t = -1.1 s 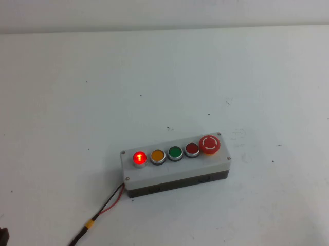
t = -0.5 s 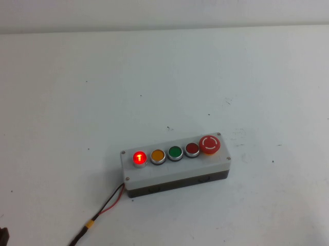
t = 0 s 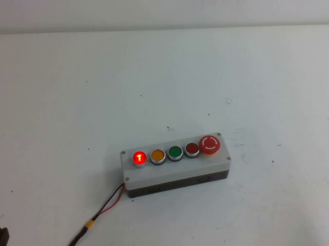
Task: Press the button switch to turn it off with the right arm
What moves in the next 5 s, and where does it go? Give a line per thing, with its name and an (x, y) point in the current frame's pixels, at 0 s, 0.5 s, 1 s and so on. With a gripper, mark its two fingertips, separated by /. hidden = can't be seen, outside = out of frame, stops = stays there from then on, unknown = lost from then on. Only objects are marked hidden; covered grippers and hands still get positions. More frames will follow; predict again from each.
robot's right gripper: outside outside outside outside (248, 165)/(248, 165) (149, 156)/(149, 155) (139, 154)/(139, 154) (137, 154)/(137, 154) (138, 156)/(138, 156) (137, 152)/(137, 152) (198, 141)/(198, 141)

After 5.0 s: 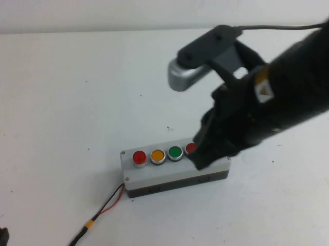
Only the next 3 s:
robot's right gripper: (198, 141)/(198, 141) (268, 175)/(268, 175) (321, 167)/(321, 167) outside outside stops

